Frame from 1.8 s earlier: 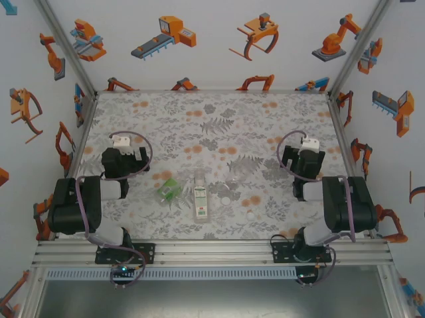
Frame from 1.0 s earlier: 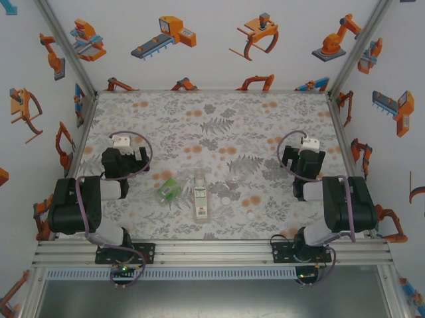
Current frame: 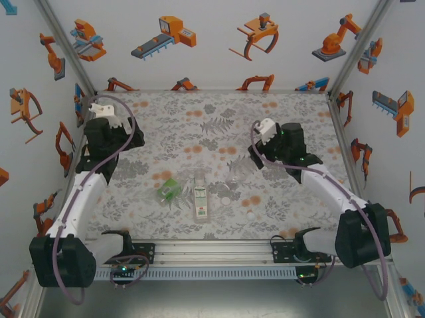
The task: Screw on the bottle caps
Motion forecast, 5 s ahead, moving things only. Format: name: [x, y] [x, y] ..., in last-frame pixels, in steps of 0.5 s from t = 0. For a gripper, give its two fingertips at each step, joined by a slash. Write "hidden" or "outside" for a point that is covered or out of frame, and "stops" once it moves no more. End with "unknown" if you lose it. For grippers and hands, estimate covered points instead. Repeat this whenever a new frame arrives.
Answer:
clear plastic bottle: [235, 175] [235, 175] [235, 175] [233, 178] [232, 172] [232, 156] [232, 142] [236, 139] [240, 137] [242, 137] [239, 134]
robot's left gripper: [115, 128]/[139, 123] [121, 136]/[145, 136] [121, 136]/[145, 136] [122, 137]/[145, 138] [123, 138]/[146, 138] [156, 130]/[171, 138] [193, 123]/[198, 143] [237, 127]/[228, 156] [255, 138]/[246, 161] [257, 139]/[249, 159] [257, 137]/[250, 155]
robot's right gripper: [248, 149]/[263, 135] [239, 180]/[238, 159] [232, 190]/[226, 172] [229, 193]/[223, 178] [226, 192]/[224, 179] [219, 161]/[226, 150] [218, 126]/[227, 114] [231, 130]/[233, 111] [236, 137]/[238, 116] [239, 137]/[242, 115] [241, 140]/[249, 108]

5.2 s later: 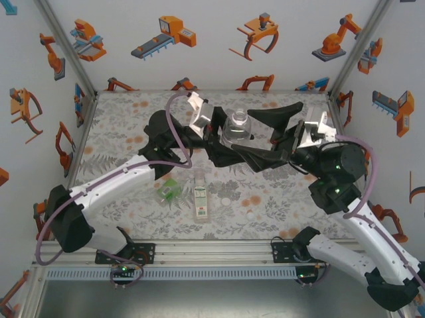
clear plastic bottle: [236, 132] [189, 124] [179, 129] [179, 134] [181, 137] [183, 138] [184, 140] stops
robot's left gripper: [249, 132]/[245, 150] [192, 119]/[201, 132] [176, 125]/[185, 136] [182, 134]/[189, 146] [183, 136]/[190, 147] [185, 137]/[192, 149] [186, 139]/[194, 151] stops
robot's right gripper: [245, 137]/[257, 106] [241, 129]/[256, 114] [237, 159]/[249, 158] [239, 192]/[251, 191] [241, 199]/[253, 199] [247, 205]/[257, 206] [246, 206]/[256, 206] [245, 204]/[254, 204] stops

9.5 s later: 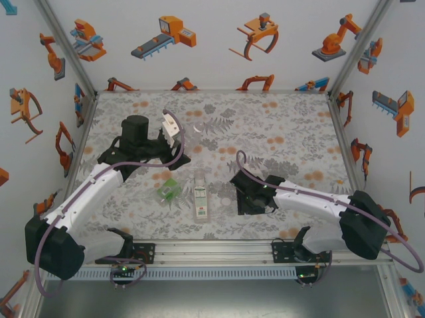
clear plastic bottle: [185, 140] [185, 140] [185, 140] [185, 140] [186, 140] [186, 140] [186, 140] [187, 139] [188, 136] [188, 134] [189, 131]
white and blue bottle cap: [247, 216] [247, 216] [247, 216] [246, 216] [246, 216] [246, 216] [246, 216] [244, 209] [241, 198] [238, 187] [238, 182]
robot's left gripper: [187, 140]/[194, 151] [187, 140]/[194, 151] [187, 140]/[194, 152] [187, 140]/[194, 151] [188, 140]/[194, 152] [188, 140]/[195, 152] [188, 140]/[195, 152] [188, 141]/[195, 152] [189, 140]/[196, 151] [189, 134]/[197, 143] [191, 131]/[199, 138]
robot's right gripper: [240, 203]/[250, 202] [240, 203]/[250, 203] [240, 203]/[250, 203] [240, 204]/[250, 204] [240, 203]/[251, 202] [241, 203]/[253, 203] [242, 205]/[253, 204] [244, 207]/[251, 207] [244, 198]/[248, 198] [234, 171]/[238, 173] [239, 170]/[245, 173]

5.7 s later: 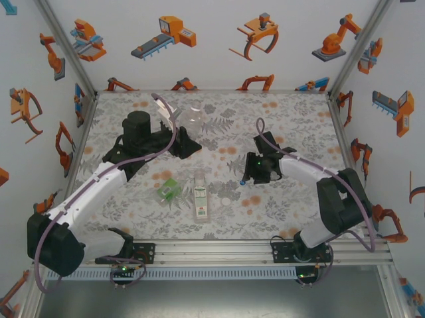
clear plastic bottle: [191, 127] [190, 128] [190, 129] [189, 130] [190, 135] [199, 155] [209, 170] [212, 177] [215, 178] [216, 176] [217, 174]
white and blue bottle cap: [242, 182] [242, 182] [241, 182] [240, 183] [239, 175] [240, 164] [239, 169] [237, 180] [239, 183] [239, 180] [240, 176]
robot's left gripper: [192, 129]/[200, 136] [191, 128]/[200, 135] [191, 129]/[199, 136] [190, 130]/[199, 137] [191, 134]/[199, 144] [203, 158]/[207, 173] [215, 168]/[215, 185] [217, 175]/[216, 192] [220, 176]/[217, 193] [219, 172]/[218, 188] [217, 170]/[217, 186]
robot's right gripper: [245, 170]/[255, 173] [238, 170]/[246, 170] [237, 174]/[245, 174] [236, 175]/[243, 174] [234, 163]/[241, 162] [236, 150]/[242, 145] [235, 170]/[238, 160] [235, 181]/[236, 171] [238, 187]/[238, 176] [236, 172]/[240, 166] [242, 164]/[245, 169]

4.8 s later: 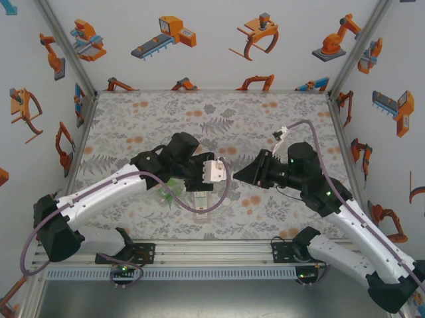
clear plastic bottle: [216, 174] [219, 174] [220, 174] [213, 180] [210, 187] stops
white and blue bottle cap: [239, 177] [241, 176] [243, 175] [235, 180] [232, 185] stops
robot's left gripper: [218, 169]/[218, 185] [218, 169]/[218, 185] [225, 169]/[224, 186] [218, 181]/[217, 196] [215, 189]/[212, 204] [215, 192]/[212, 206] [219, 191]/[216, 205] [219, 188]/[217, 202] [219, 174]/[220, 189] [221, 176]/[221, 192] [219, 186]/[217, 202]
robot's right gripper: [239, 163]/[244, 166] [244, 163]/[247, 170] [247, 152]/[257, 164] [245, 158]/[256, 152] [240, 188]/[242, 169] [234, 189]/[235, 171] [233, 189]/[234, 175] [232, 176]/[235, 169] [243, 160]/[248, 166] [242, 150]/[252, 153] [238, 183]/[242, 165]

